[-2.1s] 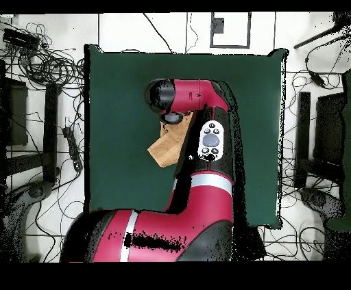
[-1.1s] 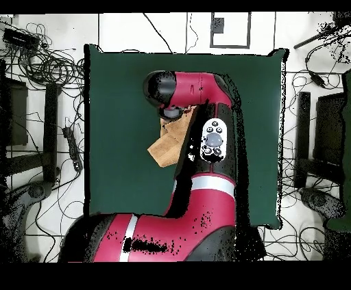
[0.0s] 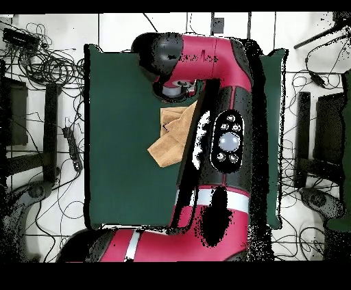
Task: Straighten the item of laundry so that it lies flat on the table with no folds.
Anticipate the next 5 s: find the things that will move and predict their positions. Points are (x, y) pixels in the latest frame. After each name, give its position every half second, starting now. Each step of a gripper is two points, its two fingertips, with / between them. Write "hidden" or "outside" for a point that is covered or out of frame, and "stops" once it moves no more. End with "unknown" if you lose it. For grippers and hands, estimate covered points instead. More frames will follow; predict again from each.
gripper: (182, 96)/(182, 96) (180, 105)/(180, 105) (177, 114)/(177, 114) (177, 116)/(177, 116) (177, 116)/(177, 116) (177, 116)/(177, 116) (177, 116)/(177, 116) stops

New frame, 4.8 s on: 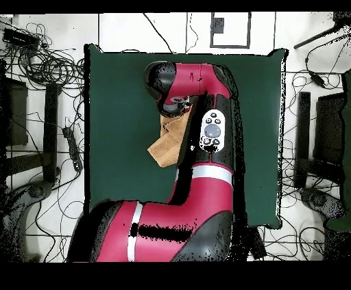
gripper: (180, 114)/(180, 114) (180, 117)/(180, 117) (182, 118)/(182, 118) (183, 116)/(183, 116) (183, 113)/(183, 113) (184, 111)/(184, 111) (184, 111)/(184, 111) (185, 111)/(185, 111) (185, 110)/(185, 110) (186, 106)/(186, 106) (178, 105)/(178, 105)

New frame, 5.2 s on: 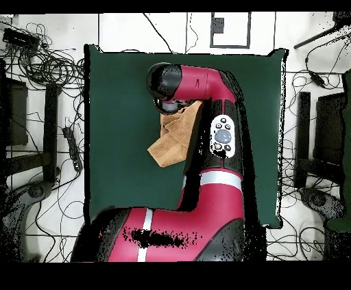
gripper: (174, 106)/(174, 106) (169, 106)/(169, 106) (170, 106)/(170, 106) (167, 106)/(176, 106) (168, 106)/(179, 105) (173, 111)/(183, 110) (176, 112)/(187, 111) (176, 107)/(187, 106) (176, 108)/(186, 107) (177, 113)/(188, 112) (184, 117)/(194, 116)

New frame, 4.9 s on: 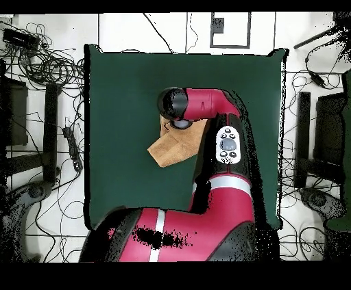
gripper: (183, 117)/(193, 116) (184, 113)/(194, 113) (179, 108)/(190, 107) (179, 107)/(189, 107) (178, 107)/(189, 107) (178, 108)/(188, 108) (176, 113)/(186, 113) (179, 115)/(179, 115) (181, 115)/(181, 115) (185, 116)/(185, 116) (188, 115)/(188, 115)

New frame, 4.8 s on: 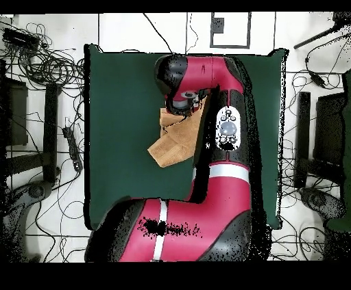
gripper: (187, 115)/(187, 115) (189, 115)/(189, 115) (206, 114)/(206, 114) (207, 113)/(207, 113) (181, 102)/(181, 102) (161, 110)/(161, 110) (165, 118)/(165, 118) (177, 124)/(177, 124) (177, 124)/(177, 124) (179, 120)/(179, 120) (183, 121)/(183, 121)

